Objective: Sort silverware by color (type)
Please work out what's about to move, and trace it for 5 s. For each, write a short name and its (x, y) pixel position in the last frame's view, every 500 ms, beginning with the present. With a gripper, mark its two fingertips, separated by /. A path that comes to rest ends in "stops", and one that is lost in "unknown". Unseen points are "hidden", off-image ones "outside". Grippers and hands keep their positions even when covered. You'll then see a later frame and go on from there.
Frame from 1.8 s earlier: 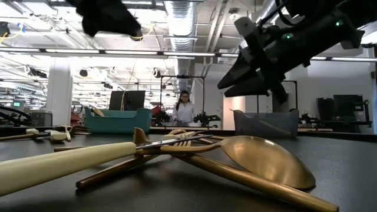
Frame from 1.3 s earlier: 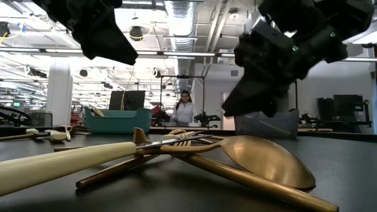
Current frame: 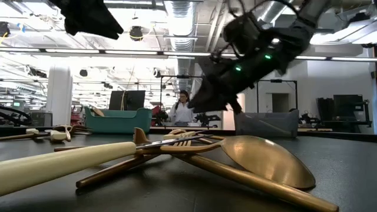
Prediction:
gold spoon: (205, 137) (206, 137) (219, 138) (236, 138) (236, 138) (230, 131) (210, 104) (186, 80) (168, 79) (147, 76) (117, 67)
left gripper: (123, 31)/(118, 38) (121, 43)/(114, 49) (118, 50)/(112, 55) (118, 49)/(111, 55) (119, 48)/(112, 54) (121, 50)/(114, 56) (133, 55)/(126, 61) (143, 59)/(137, 66) (138, 62)/(132, 67) (128, 63)/(124, 66) (105, 54)/(101, 57)
right gripper: (188, 106)/(193, 112) (179, 120)/(183, 124) (190, 124)/(194, 125) (215, 120)/(219, 120) (215, 131)/(221, 130) (210, 132)/(216, 132) (192, 104)/(196, 106) (182, 74)/(185, 77) (183, 63)/(188, 67) (186, 56)/(191, 59) (190, 61)/(194, 64)

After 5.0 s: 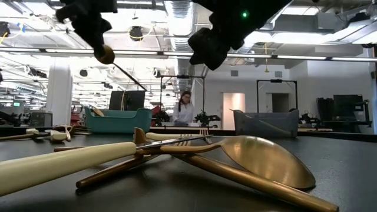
gold spoon: (117, 67) (121, 84) (122, 99) (115, 105) (107, 110) stops
left gripper: (105, 54)/(101, 57) (116, 71)/(112, 72) (123, 86)/(118, 87) (109, 96)/(105, 96) (101, 94)/(97, 95) (111, 62)/(107, 67) (120, 50)/(120, 62) (136, 48)/(137, 61) (150, 53)/(149, 66) (164, 54)/(163, 67) (169, 61)/(167, 73)
right gripper: (190, 61)/(194, 64) (188, 65)/(192, 68) (187, 68)/(190, 72) (184, 71)/(188, 74) (183, 73)/(187, 76) (197, 78)/(203, 81) (228, 103)/(232, 106) (308, 97)/(314, 99) (370, 92)/(376, 94) outside outside

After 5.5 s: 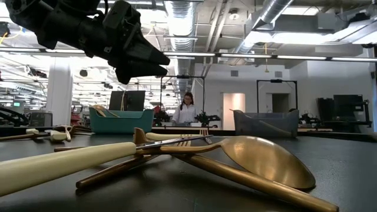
gold fork: hidden (340, 147) (340, 147) (340, 147) (334, 147) (326, 148) (280, 110) (209, 44) (183, 13) (181, 11) (179, 9)
left gripper: (170, 62)/(167, 73) (164, 57)/(161, 69) (164, 40)/(162, 55) (161, 50)/(158, 63) (159, 58)/(156, 69) (158, 63)/(155, 73) (163, 55)/(159, 65) (172, 31)/(169, 44) (176, 2)/(177, 17) (183, 3)/(183, 14) (190, 5)/(189, 12)
right gripper: outside (284, 73)/(288, 77) (229, 58)/(235, 61) (263, 92)/(269, 97) (290, 117)/(296, 121) (309, 136)/(315, 138) (272, 103)/(278, 104) (199, 31)/(204, 34) (179, 0)/(186, 1) stops

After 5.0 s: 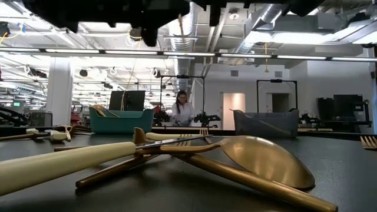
gold fork: (179, 9) hidden (7, 18) (5, 62) (5, 100) hidden hidden hidden hidden hidden hidden
left gripper: (190, 5)/(189, 12) (93, 17)/(90, 24) (24, 2)/(20, 8) outside outside outside outside outside outside outside (78, 76)/(74, 78)
right gripper: (179, 0)/(187, 1) (174, 11)/(180, 16) (177, 27)/(182, 37) (178, 29)/(183, 40) (178, 31)/(184, 41) (179, 34)/(185, 44) (180, 35)/(185, 45) (181, 37)/(186, 47) (181, 39)/(187, 48) (186, 47)/(191, 56) (193, 59)/(199, 68)

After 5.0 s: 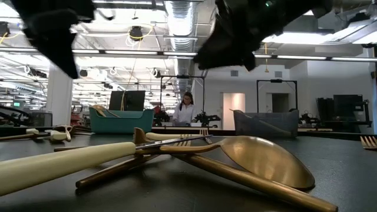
cream-handled knife: (197, 138) (197, 138) (197, 138) (197, 138) (197, 138) (197, 138) (197, 138) (198, 138) (200, 138) (202, 134) (203, 114)
left gripper: (78, 76)/(74, 78) (126, 49)/(123, 53) (130, 29)/(128, 35) (131, 48)/(129, 55) (129, 69)/(127, 76) (128, 77)/(125, 83) (133, 61)/(130, 68) (135, 55)/(132, 63) (132, 64)/(129, 72) (134, 70)/(131, 78) (151, 67)/(151, 76)
right gripper: (193, 59)/(199, 68) (228, 85)/(235, 89) (266, 64)/(274, 69) (276, 80)/(283, 85) (276, 124)/(285, 128) outside (263, 62)/(268, 67) (249, 81)/(254, 86) (227, 114)/(232, 117) (210, 136)/(214, 138) (209, 117)/(214, 120)

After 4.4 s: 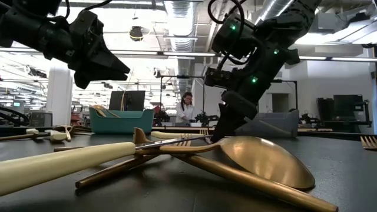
cream-handled knife: (201, 138) (203, 118) (205, 99) (206, 82) (206, 79) (199, 82) (195, 78) (189, 54) (195, 34) (192, 29) (193, 31)
left gripper: (130, 71)/(127, 78) (148, 68)/(147, 77) (166, 65)/(166, 75) (179, 66)/(182, 77) (178, 80)/(181, 92) (183, 95)/(181, 99) (187, 90)/(185, 95) (188, 65)/(187, 70) (199, 42)/(197, 47) (196, 36)/(194, 40) (194, 42)/(192, 45)
right gripper: (210, 140)/(214, 142) (210, 121)/(214, 123) (209, 101)/(214, 105) (209, 84)/(213, 89) (206, 71)/(211, 78) (204, 30)/(211, 36) (214, 5)/(223, 11) (218, 16)/(223, 32) (190, 20)/(195, 36) (192, 25)/(197, 41) (191, 26)/(194, 40)

